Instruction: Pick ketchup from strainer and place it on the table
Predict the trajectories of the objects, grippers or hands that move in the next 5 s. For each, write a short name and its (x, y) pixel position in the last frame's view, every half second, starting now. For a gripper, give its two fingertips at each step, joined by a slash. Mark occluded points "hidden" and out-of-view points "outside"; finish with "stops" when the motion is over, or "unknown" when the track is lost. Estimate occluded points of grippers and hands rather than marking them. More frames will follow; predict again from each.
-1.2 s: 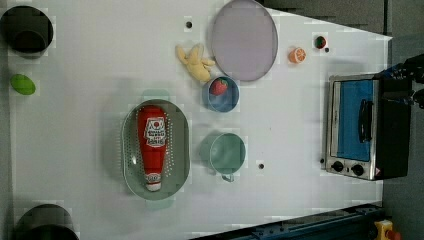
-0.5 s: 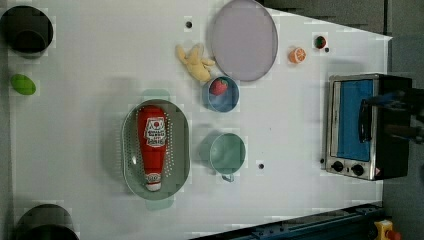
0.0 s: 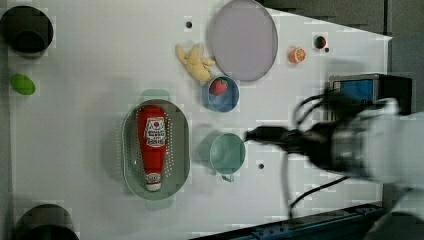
red ketchup bottle: (152, 144) (152, 144) (152, 144) (152, 144) (155, 144) (159, 141) (179, 133) (239, 112) (280, 100) (289, 108) (297, 115)
black robot gripper: (245, 137)/(280, 142) (178, 163)/(210, 167) (153, 159)/(183, 162) (138, 159)/(168, 161) (140, 157)/(167, 157) (145, 152)/(168, 153) (163, 143)/(188, 146) (219, 118)/(246, 123) (262, 102)/(287, 111) (276, 107)/(293, 122) (290, 111)/(300, 133)

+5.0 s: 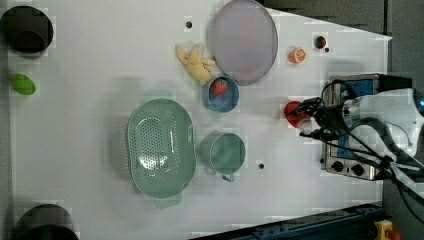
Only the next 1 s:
red ketchup bottle: (298, 116) (280, 148) (281, 166)
black robot gripper: (291, 111)/(300, 134) (312, 103)/(329, 127) (367, 68)/(384, 98)

